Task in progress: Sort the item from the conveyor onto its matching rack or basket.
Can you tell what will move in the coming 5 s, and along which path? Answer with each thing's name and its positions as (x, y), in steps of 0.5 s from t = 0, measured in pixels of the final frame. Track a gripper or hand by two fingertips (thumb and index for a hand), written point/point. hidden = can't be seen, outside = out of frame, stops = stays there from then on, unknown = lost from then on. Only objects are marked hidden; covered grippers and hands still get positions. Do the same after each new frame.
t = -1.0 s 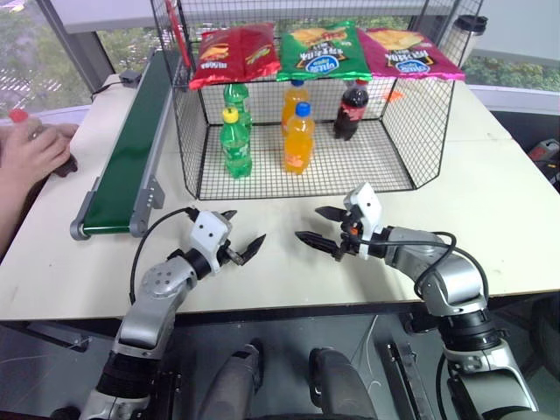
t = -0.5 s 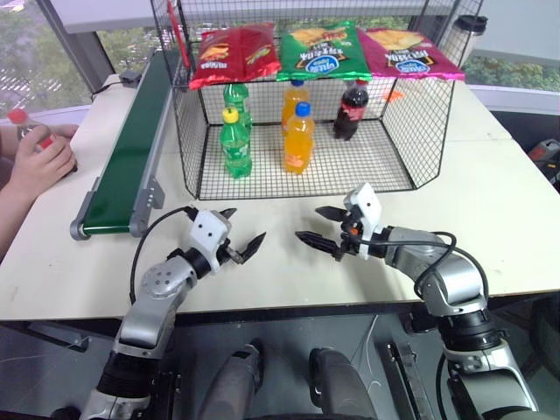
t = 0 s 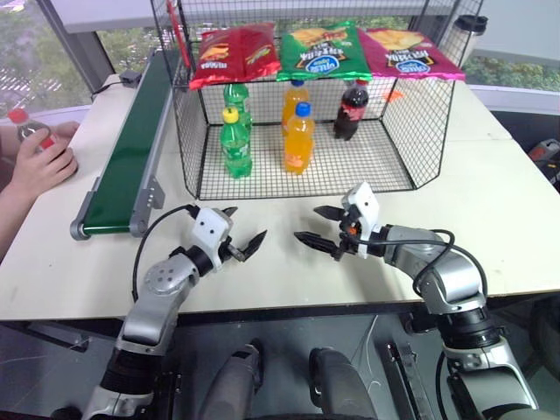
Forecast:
cola bottle with red cap: (46, 145) (45, 145) (80, 105) (136, 53) (139, 72) (131, 92) (120, 118) (105, 146) (93, 167) (168, 159) (256, 190)
left gripper: (238, 207)/(268, 229) (240, 208)/(268, 231) (243, 208)/(272, 231) (245, 204)/(273, 228) (227, 193)/(260, 217) (143, 181)/(187, 192) (76, 190)/(123, 185) (77, 179)/(123, 174) (89, 178)/(134, 175) (166, 171)/(210, 178) (250, 199)/(284, 217)
right gripper: (293, 233)/(313, 209) (294, 235)/(312, 210) (292, 236)/(311, 210) (290, 234)/(308, 208) (287, 229)/(304, 199) (278, 223)/(293, 186) (268, 227)/(283, 189) (265, 236)/(280, 199) (267, 235)/(282, 199) (269, 192)/(287, 156) (272, 181)/(290, 148)
hand on the left: (48, 131)/(67, 142) (51, 136)/(68, 148) (86, 101)/(100, 108) (97, 46)/(117, 47) (30, 54)/(59, 61) outside outside outside outside outside outside

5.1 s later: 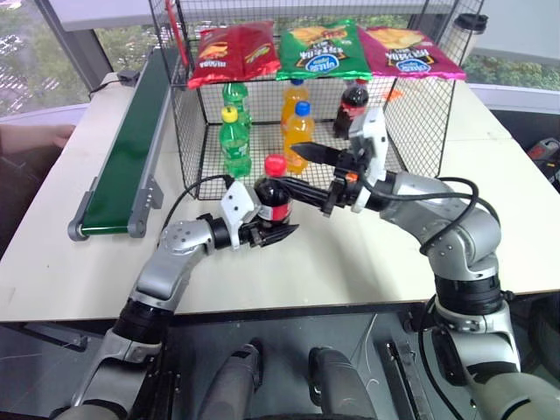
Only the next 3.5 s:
cola bottle with red cap: (274, 196) (290, 193) (289, 195) (311, 169) (342, 142) (350, 141) (354, 143) (357, 144)
left gripper: (267, 205)/(299, 225) (282, 205)/(315, 225) (278, 194)/(318, 222) (274, 178)/(304, 209) (258, 172)/(289, 196) (250, 167)/(284, 187) (250, 170)/(283, 191) (250, 173)/(283, 194)
right gripper: (272, 178)/(291, 147) (274, 175)/(291, 155) (275, 176)/(292, 157) (302, 145)/(320, 134) (335, 113)/(356, 107) (343, 116)/(366, 109) (345, 123)/(376, 114) (347, 131)/(386, 118)

